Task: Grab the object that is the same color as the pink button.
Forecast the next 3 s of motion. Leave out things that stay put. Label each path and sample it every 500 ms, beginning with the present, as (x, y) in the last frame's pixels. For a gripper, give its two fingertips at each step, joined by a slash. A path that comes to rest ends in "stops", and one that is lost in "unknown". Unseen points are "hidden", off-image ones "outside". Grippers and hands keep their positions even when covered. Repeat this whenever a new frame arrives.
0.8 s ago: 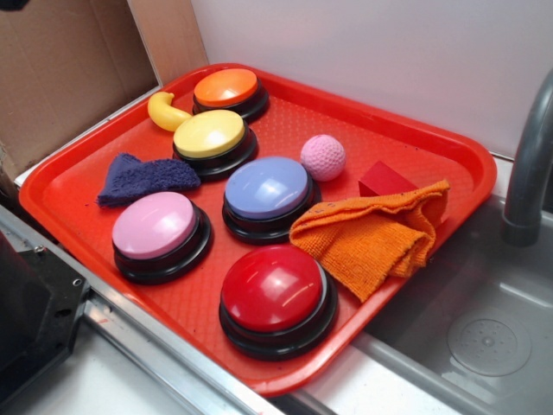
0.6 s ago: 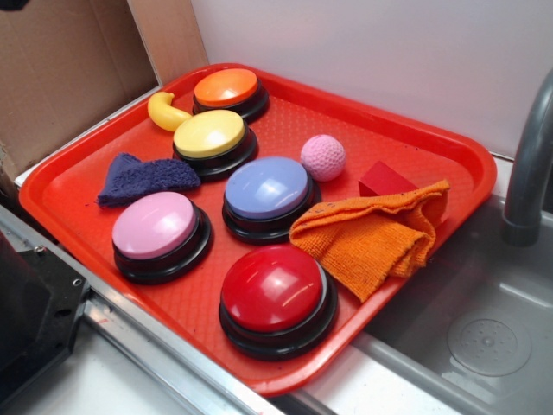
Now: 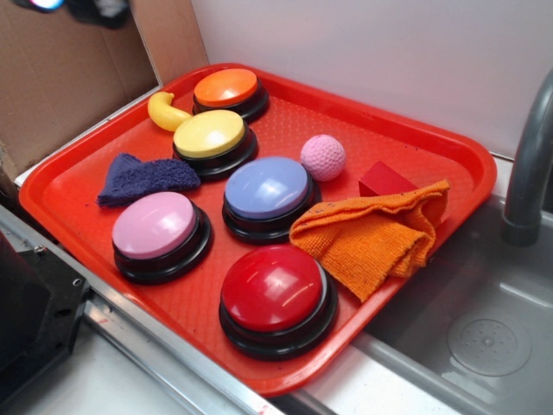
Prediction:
pink dimpled ball: (323, 157) (323, 157) (323, 157) (322, 156) (320, 151) (318, 142) (316, 137)
robot's right gripper: (58, 10)/(112, 23) (195, 58)/(260, 70) (276, 108)/(344, 111) (306, 145)/(373, 146) (315, 148)/(371, 151) (321, 142)/(353, 144) (317, 119)/(341, 123)

